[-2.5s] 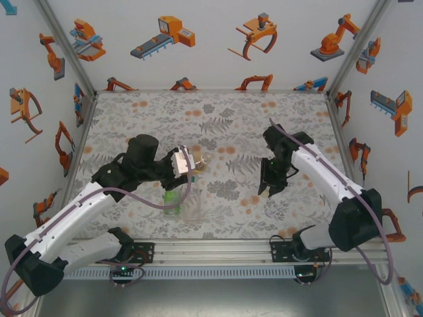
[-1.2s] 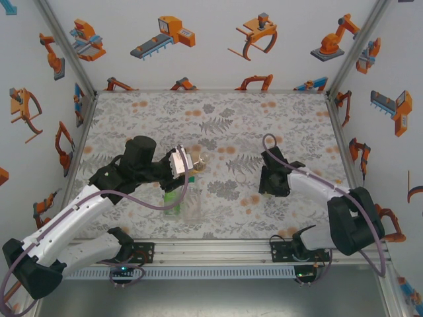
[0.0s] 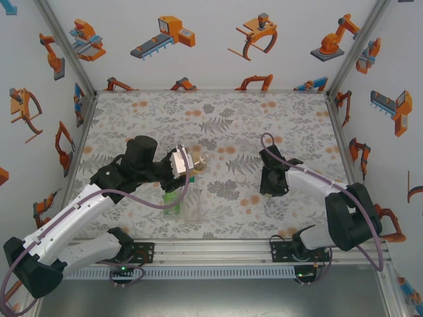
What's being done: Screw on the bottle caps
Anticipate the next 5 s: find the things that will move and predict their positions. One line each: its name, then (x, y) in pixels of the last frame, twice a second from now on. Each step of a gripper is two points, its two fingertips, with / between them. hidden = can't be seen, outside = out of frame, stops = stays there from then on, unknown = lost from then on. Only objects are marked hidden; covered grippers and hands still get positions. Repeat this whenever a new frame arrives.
clear bottle with yellow label: (196, 164) (196, 164) (196, 164) (195, 167) (194, 172) (193, 176) stops
pale yellow bottle cap: (268, 195) (268, 195) (268, 193) (251, 184) (229, 173) (211, 165) (207, 170) (206, 172) (206, 174) (205, 175) (210, 178)
robot's left gripper: (192, 164)/(195, 178) (192, 164)/(195, 178) (192, 164)/(195, 178) (192, 167)/(195, 181) (191, 173)/(193, 187) (190, 177)/(191, 191) (189, 179)/(190, 192) (189, 180)/(190, 194) (189, 181)/(190, 195) (191, 180)/(192, 193) (195, 175)/(196, 189)
robot's right gripper: (265, 183)/(273, 185) (265, 183)/(273, 185) (265, 183)/(272, 184) (246, 164)/(253, 163) (223, 157)/(224, 149) (207, 166)/(206, 156) (203, 172)/(202, 162) (201, 176)/(200, 165) (200, 174)/(201, 164) (205, 161)/(211, 160) (207, 165)/(214, 168)

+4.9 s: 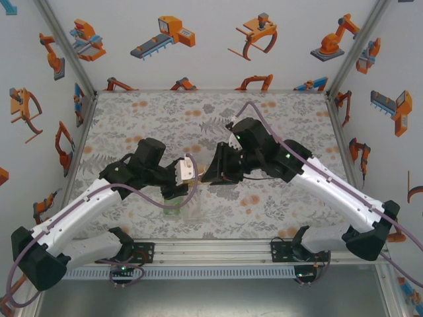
clear bottle with yellow label: (192, 178) (197, 173) (203, 167) (204, 163) (204, 161) (204, 161) (204, 161) (204, 161) (204, 161) (204, 162) (204, 168)
pale yellow bottle cap: (204, 176) (232, 186) (259, 196) (265, 194) (265, 191) (266, 192) (266, 192) (266, 192) (266, 192) (266, 192) hidden
robot's left gripper: (194, 176)/(195, 190) (196, 171)/(198, 185) (198, 168)/(200, 182) (201, 164)/(203, 178) (201, 163)/(203, 177) (201, 163)/(204, 177) (201, 163)/(204, 176) (201, 163)/(204, 177) (201, 163)/(204, 177) (202, 163)/(204, 177) (199, 168)/(201, 182)
robot's right gripper: (206, 166)/(212, 169) (236, 165)/(244, 168) (259, 189)/(267, 190) (261, 183)/(268, 184) (263, 179)/(272, 180) (262, 180)/(271, 181) (261, 180)/(270, 181) (261, 180)/(270, 181) (262, 181)/(270, 182) (264, 182)/(271, 182) (248, 161)/(254, 160)

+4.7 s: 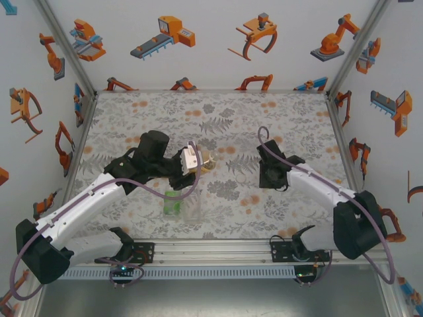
clear bottle with yellow label: (204, 163) (205, 170) (207, 175) (209, 177) (209, 177) (210, 177) (210, 178) (210, 178) (212, 176) (214, 174) (217, 172)
robot's left gripper: (201, 164)/(204, 178) (199, 170)/(201, 184) (203, 173)/(203, 187) (203, 175)/(203, 189) (203, 174)/(204, 188) (205, 175)/(206, 189) (207, 178)/(207, 191) (205, 178)/(205, 191) (204, 176)/(205, 189) (203, 176)/(204, 190) (213, 172)/(215, 185)
robot's right gripper: (262, 176)/(269, 176) (238, 156)/(243, 153) (225, 152)/(226, 145) (221, 167)/(222, 159) (221, 168)/(222, 160) (221, 167)/(222, 159) (222, 168)/(223, 159) (219, 165)/(222, 158) (221, 157)/(227, 156) (227, 157)/(232, 162) (236, 148)/(241, 154)

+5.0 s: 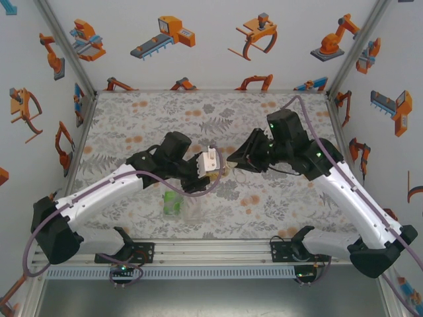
clear bottle with yellow label: (217, 172) (223, 170) (226, 170) (227, 170) (227, 173) stops
pale yellow bottle cap: (231, 163) (237, 159) (240, 159) (241, 160) (241, 163) stops
robot's left gripper: (213, 172)/(215, 185) (224, 170)/(226, 183) (227, 169)/(228, 182) (227, 170)/(228, 184) (227, 173)/(227, 187) stops
robot's right gripper: (235, 149)/(241, 154) (241, 143)/(247, 147) (242, 141)/(251, 146) (246, 137)/(258, 141) (237, 162)/(242, 146) (235, 169)/(233, 152) (233, 172)/(232, 159) (233, 168)/(233, 159) (236, 151)/(242, 150) (240, 151)/(246, 155) (238, 144)/(251, 150)

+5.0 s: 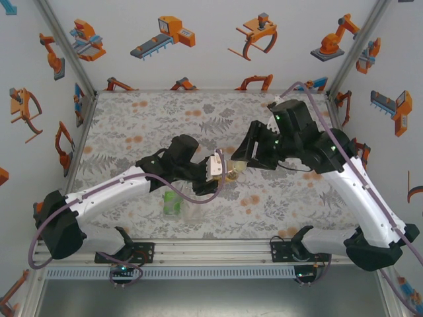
robot's right gripper: (238, 144)/(250, 150) (235, 157)/(241, 146) (234, 172)/(234, 155) (233, 171)/(232, 159) (233, 161)/(235, 155) (240, 155)/(246, 158) (236, 145)/(247, 150) (235, 154)/(244, 145) (236, 174)/(237, 157) (236, 175)/(236, 160) (234, 171)/(234, 161)

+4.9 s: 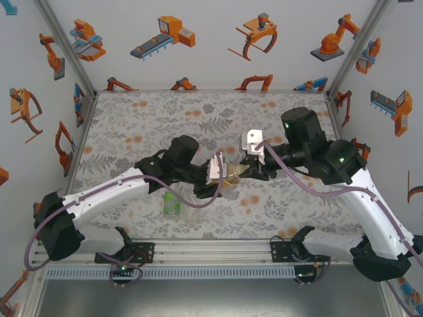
clear bottle with yellow label: (227, 178) (227, 179) (227, 179) (226, 178) (228, 174) (231, 171) (231, 168) (231, 168) (231, 168) (231, 171) (231, 178)
pale yellow bottle cap: (242, 170) (241, 171) (240, 172) (239, 170) (241, 164) (243, 160) (242, 157) (242, 156) (242, 156) (243, 160) (245, 170)
robot's left gripper: (229, 179)/(228, 193) (230, 181)/(228, 194) (228, 182)/(227, 195) (226, 179)/(226, 192) (228, 176)/(229, 189) (233, 172)/(234, 185) (233, 171)/(234, 183) (234, 169)/(235, 182) (237, 168)/(237, 181) (238, 172)/(237, 185) (237, 180)/(235, 194)
robot's right gripper: (234, 171)/(234, 161) (234, 174)/(233, 164) (231, 171)/(232, 161) (237, 153)/(245, 154) (245, 147)/(251, 151) (246, 142)/(254, 144) (244, 138)/(252, 140) (243, 136)/(251, 137) (240, 136)/(253, 138) (238, 136)/(253, 131) (234, 174)/(238, 155)

